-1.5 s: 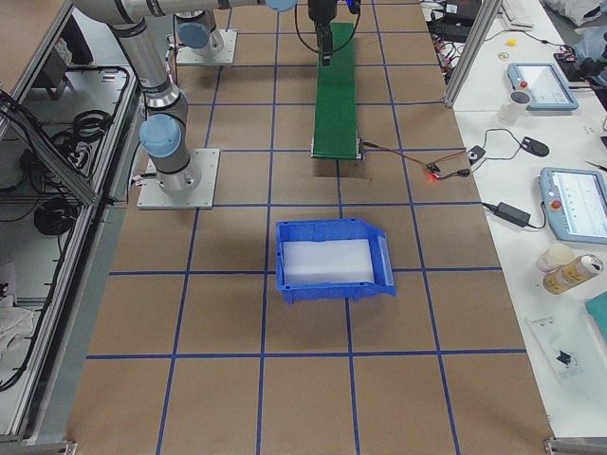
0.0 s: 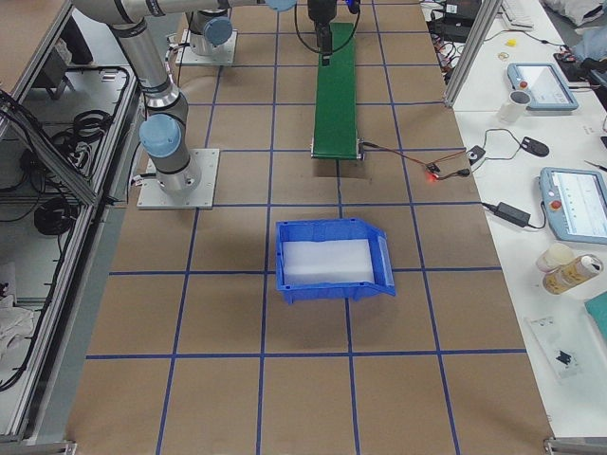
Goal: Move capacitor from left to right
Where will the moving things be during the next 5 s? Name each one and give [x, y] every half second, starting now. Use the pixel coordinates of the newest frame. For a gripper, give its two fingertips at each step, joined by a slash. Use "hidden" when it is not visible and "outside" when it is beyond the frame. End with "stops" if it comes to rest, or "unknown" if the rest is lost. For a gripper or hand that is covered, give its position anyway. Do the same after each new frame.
robot's left gripper: outside outside outside/[319, 1] outside/[317, 5] [315, 1]/[315, 5] outside outside [348, 5]/[347, 9] [347, 15]/[346, 19] [344, 20]/[344, 24] [343, 24]/[343, 28]

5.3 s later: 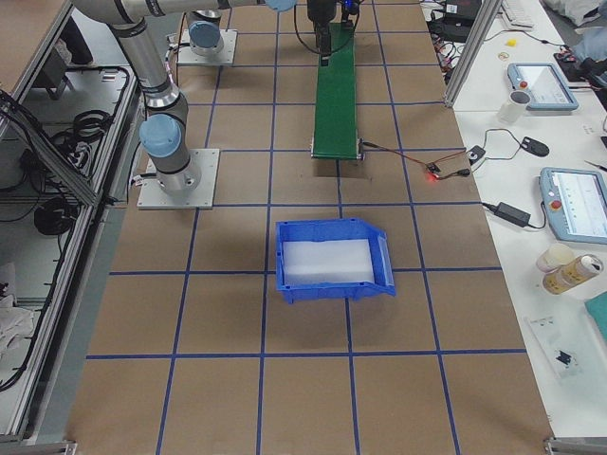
robot's left gripper: [343, 24]/[343, 28] [346, 12]/[345, 22] outside outside outside outside outside outside outside outside outside
robot's right gripper: [320, 49]/[325, 66] [320, 49]/[325, 66] [325, 57]/[330, 74] [342, 87]/[346, 105] [343, 106]/[345, 126] [342, 112]/[344, 132] [344, 110]/[347, 131] [346, 109]/[349, 129] stops

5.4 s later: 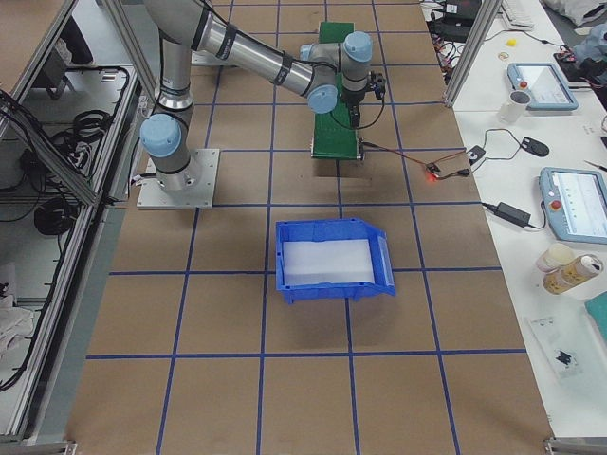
small dark capacitor: hidden hidden hidden [349, 120] [357, 126] [363, 142] [359, 184] [349, 232] [345, 247] [341, 262] [339, 271]
robot's right gripper: [349, 108]/[353, 128] [351, 107]/[353, 127] [349, 105]/[353, 124] [349, 115]/[351, 128] [348, 124]/[350, 130] [364, 135]/[366, 141] [357, 186]/[361, 194] [342, 244]/[346, 253] [340, 250]/[346, 265] [348, 187]/[362, 210] [333, 106]/[343, 126]

